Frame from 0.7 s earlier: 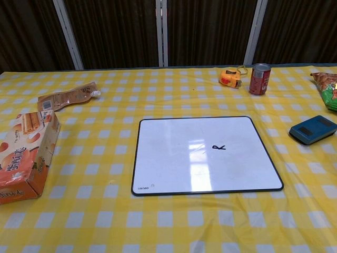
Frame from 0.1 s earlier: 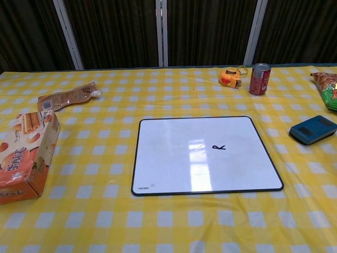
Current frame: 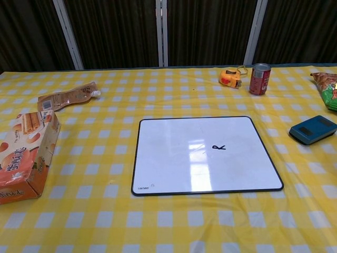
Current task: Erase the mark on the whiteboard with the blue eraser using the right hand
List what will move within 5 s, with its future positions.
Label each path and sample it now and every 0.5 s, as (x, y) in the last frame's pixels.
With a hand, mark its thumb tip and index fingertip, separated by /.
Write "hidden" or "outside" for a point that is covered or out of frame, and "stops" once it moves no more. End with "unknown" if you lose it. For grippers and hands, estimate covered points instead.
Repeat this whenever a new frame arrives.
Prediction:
blue eraser: (313, 130) (313, 130) (313, 130) (313, 130) (313, 130) (313, 131) (300, 126) (270, 124) (216, 145) (190, 160) (207, 150)
right robot hand: outside outside (329, 135)/(297, 104) (323, 140)/(296, 116) (322, 141)/(294, 118) (320, 142)/(298, 122) (304, 138)/(288, 119) (272, 135)/(263, 113) (219, 157)/(209, 134) (190, 171)/(175, 151) (206, 161)/(192, 142)

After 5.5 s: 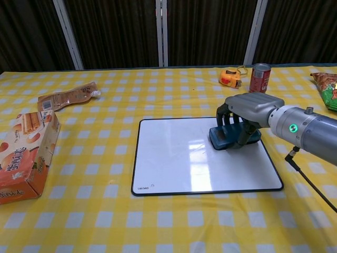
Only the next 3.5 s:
blue eraser: (235, 135) (242, 135) (228, 144) (232, 140) (255, 131) (246, 136) (282, 127) (302, 135)
right robot hand: (233, 146)/(221, 128) (239, 146)/(227, 127) (225, 155)/(212, 135) (230, 152)/(217, 131) (251, 143)/(239, 122) (243, 150)/(229, 128) (278, 140)/(265, 118) (298, 148)/(285, 126)

